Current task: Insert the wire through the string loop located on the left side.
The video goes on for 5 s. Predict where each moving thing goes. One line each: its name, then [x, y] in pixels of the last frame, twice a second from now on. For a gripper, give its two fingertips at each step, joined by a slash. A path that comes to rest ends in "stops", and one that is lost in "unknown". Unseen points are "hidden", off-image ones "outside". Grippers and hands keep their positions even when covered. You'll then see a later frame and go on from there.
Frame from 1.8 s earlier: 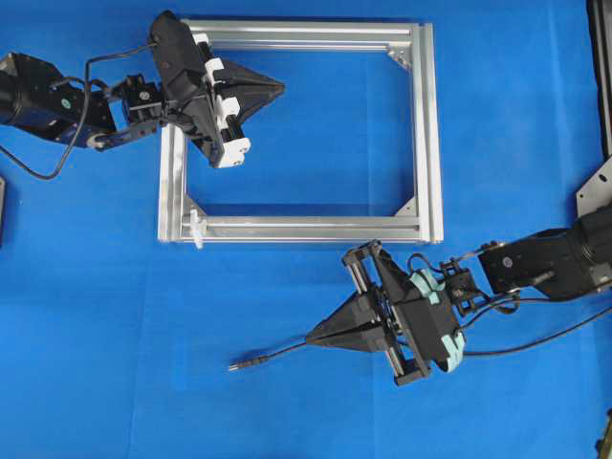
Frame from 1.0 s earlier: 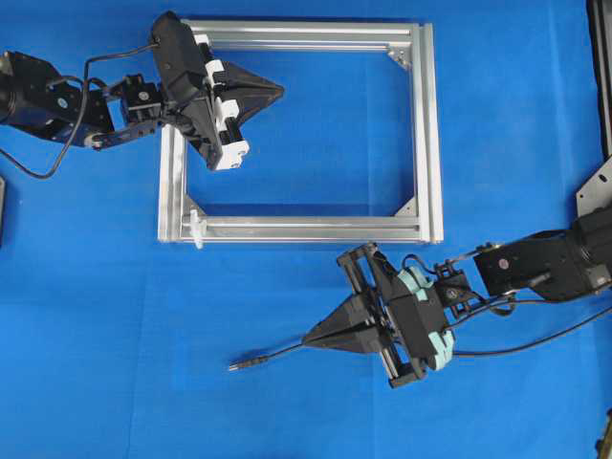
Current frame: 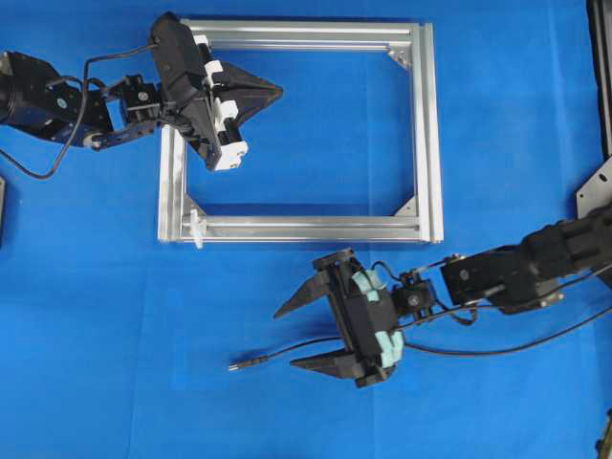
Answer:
black wire with plug: [421, 348] [421, 348] [420, 347] [420, 345] [418, 340] [419, 339] [419, 339] [419, 337] [417, 327] [411, 287] [409, 267]
robot's right gripper: [293, 374]/[276, 316] [279, 378]/[265, 324] [274, 361]/[274, 360] [275, 359]/[274, 358] [278, 355]/[277, 354] [279, 354]/[279, 353] [280, 353]/[279, 352] [280, 353]/[279, 352] [278, 343]/[278, 342] [264, 264]/[264, 263] [266, 227]/[266, 225]

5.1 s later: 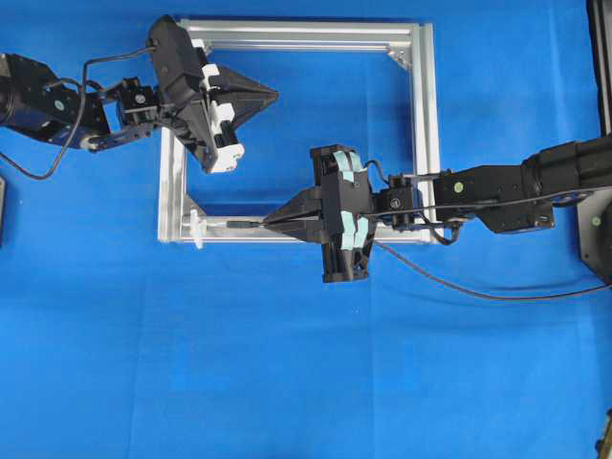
black wire with plug: [409, 264] [403, 267] [401, 268] [401, 268] [401, 268] [401, 268] [401, 268] [399, 268] [385, 270] [378, 272] [378, 272]
robot's left gripper: [274, 94]/[275, 97] [274, 94]/[275, 98] [273, 94]/[275, 98] [273, 94]/[275, 98] [273, 94]/[275, 98] [273, 94]/[275, 98] [273, 94]/[275, 98] [273, 94]/[275, 98] [274, 94]/[275, 98] [273, 94]/[275, 98] [245, 98]/[246, 102]
robot's right gripper: [265, 227]/[265, 225] [251, 228]/[251, 227] [248, 230]/[248, 229] [248, 231]/[248, 229] [248, 230]/[248, 229] [248, 231]/[248, 229] [248, 230]/[248, 229] [246, 231]/[246, 230] [212, 233]/[212, 232] [198, 234]/[198, 233] [198, 234]/[198, 233]

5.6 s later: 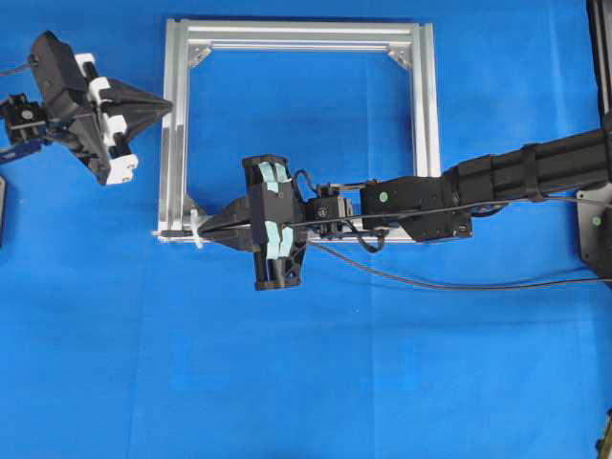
robot's left gripper: [165, 104]/[167, 108] [164, 154]/[164, 158] [152, 220]/[152, 225] [156, 224]/[155, 231] [165, 197]/[156, 263] [168, 202]/[160, 265] [189, 210]/[182, 269] [187, 211]/[181, 268] [186, 220]/[182, 258] [183, 233]/[182, 241] [183, 234]/[182, 241]

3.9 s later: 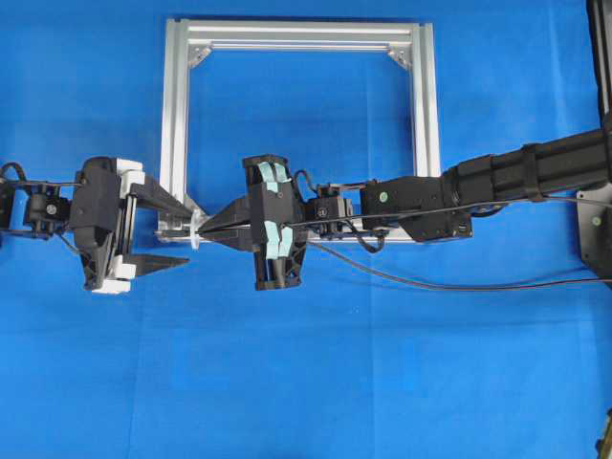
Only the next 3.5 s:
black wire with plug: [378, 272] [378, 272] [378, 273] [373, 273] [362, 274] [353, 275] [343, 276] [351, 273]
robot's left gripper: [187, 214]/[181, 265] [184, 234]/[183, 241] [183, 233]/[182, 241] [178, 233]/[177, 241] [139, 229]/[138, 236] [116, 230]/[115, 238] [99, 229]/[98, 237] [105, 212]/[99, 260]
robot's right gripper: [199, 234]/[199, 233] [199, 235]/[199, 234] [202, 237]/[202, 230] [207, 264]/[208, 205] stops

